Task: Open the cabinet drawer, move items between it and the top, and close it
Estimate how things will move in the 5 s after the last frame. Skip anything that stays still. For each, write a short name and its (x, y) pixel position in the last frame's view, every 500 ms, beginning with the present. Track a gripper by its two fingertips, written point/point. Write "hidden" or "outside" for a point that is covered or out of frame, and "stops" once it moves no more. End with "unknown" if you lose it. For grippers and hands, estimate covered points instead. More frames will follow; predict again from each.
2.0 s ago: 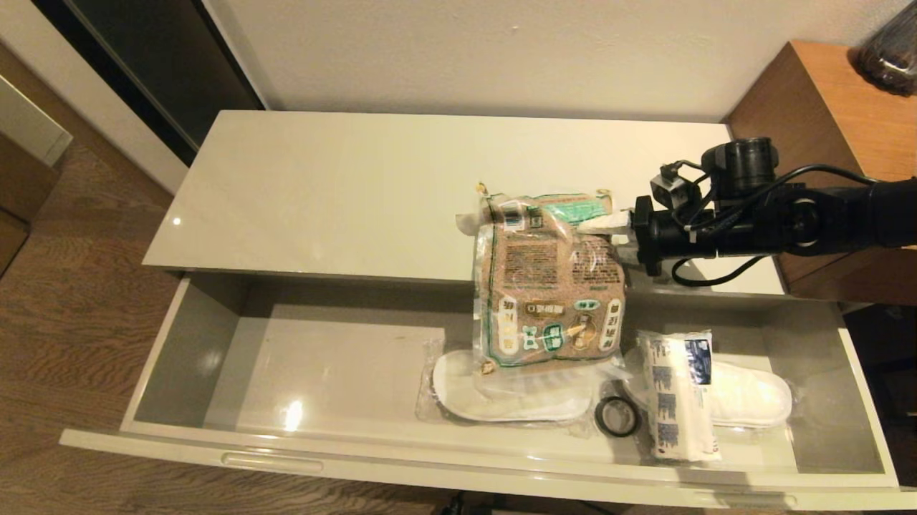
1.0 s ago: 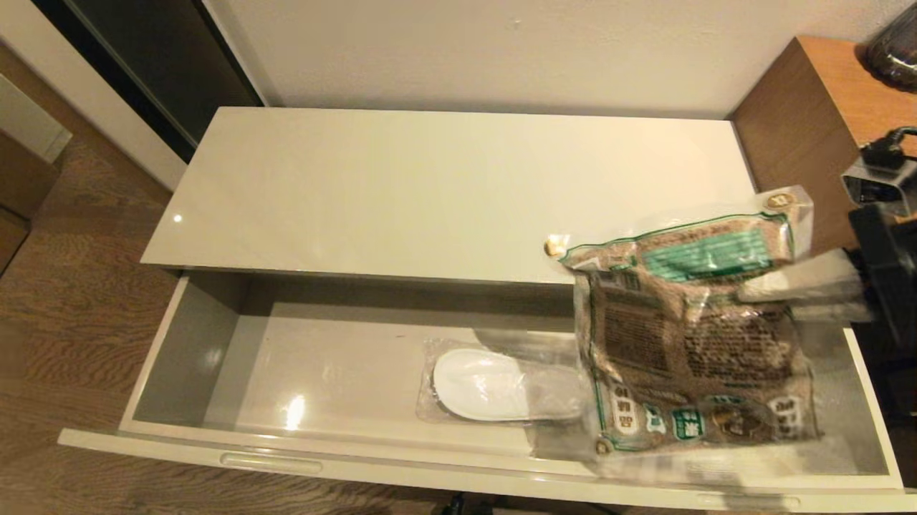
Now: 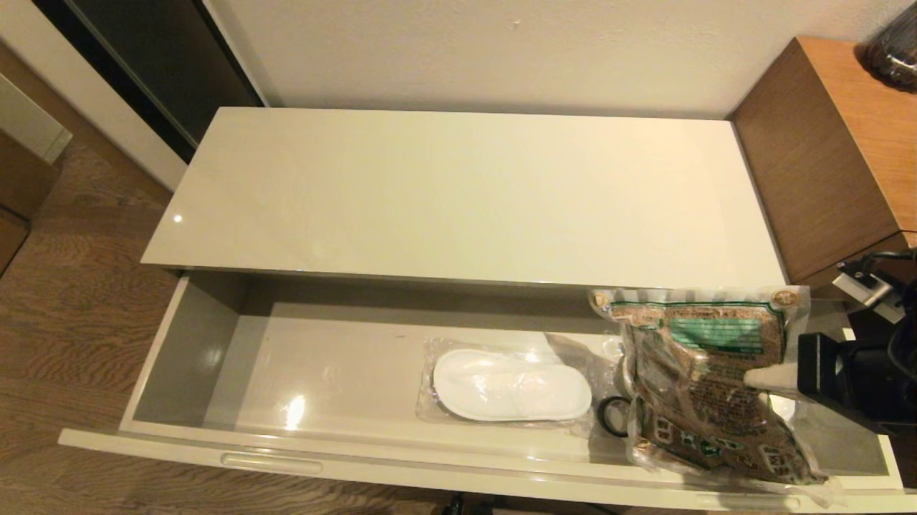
brown and green plastic food bag: (709, 386) (703, 394) (648, 396) (648, 396) (648, 396) (648, 396) (646, 380) (643, 360) hidden hidden hidden
white cabinet drawer: (499, 391) (498, 395) (497, 401) (497, 401) (497, 401) (497, 401) (498, 390) (500, 378) (502, 354) (505, 325) (507, 315)
white slipper in clear wrap: (509, 385) (509, 391) (490, 399) (490, 399) (490, 399) (490, 399) (490, 388) (490, 374) hidden hidden hidden
right gripper: (744, 378)/(749, 386) (741, 396)/(746, 403) (706, 416)/(711, 425) (800, 487)/(804, 495) outside outside outside (725, 451)/(726, 458) (734, 412)/(736, 419) (748, 354)/(749, 361) (848, 355)/(850, 362)

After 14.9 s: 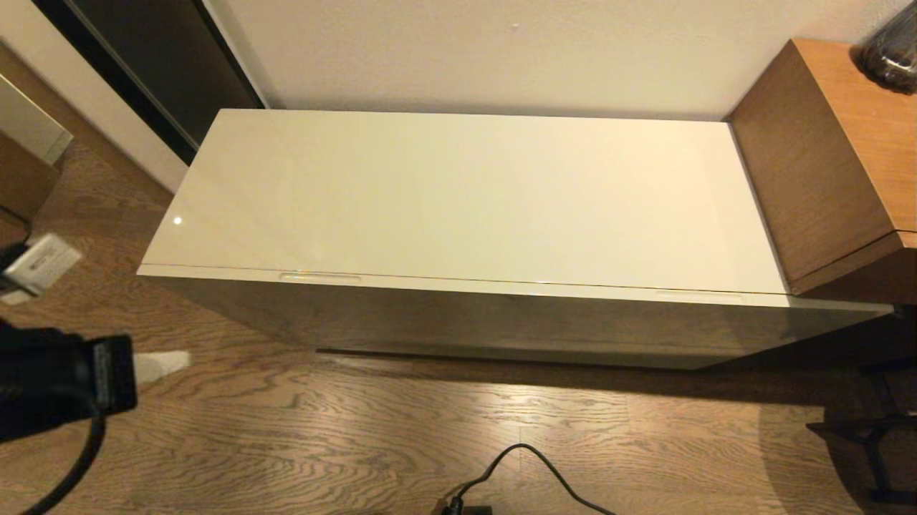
brown and green plastic food bag: hidden hidden hidden hidden hidden (633, 292) (639, 343) (646, 398) stops
white cabinet drawer: (507, 315) (507, 315) (507, 315) (507, 315) (507, 317) (505, 331) (500, 366) (496, 402) stops
white slipper in clear wrap: hidden hidden hidden hidden hidden (491, 298) (489, 350) (487, 407) stops
left gripper: (189, 355)/(189, 362) (278, 294)/(278, 300) (299, 270)/(299, 276) (308, 269)/(308, 275) (309, 279)/(309, 284) (304, 318)/(304, 324) (267, 357)/(267, 363) (228, 395)/(228, 402) (132, 399)/(133, 406) outside outside

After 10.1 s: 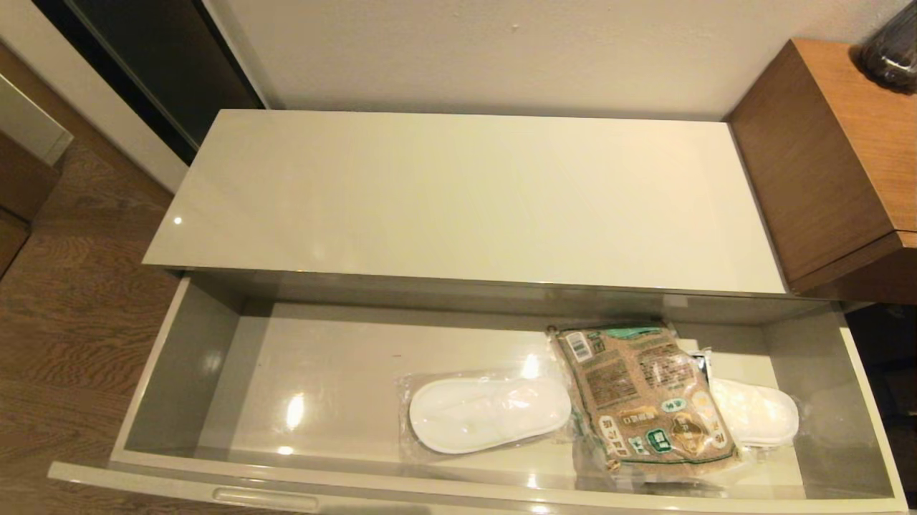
right gripper: outside outside (840, 448)/(842, 456) (838, 464)/(841, 473) (853, 471)/(855, 479) (839, 461)/(842, 469) (841, 439)/(844, 446) (851, 406)/(854, 413) (854, 394)/(857, 401) (834, 400)/(837, 408) (790, 406)/(794, 415)

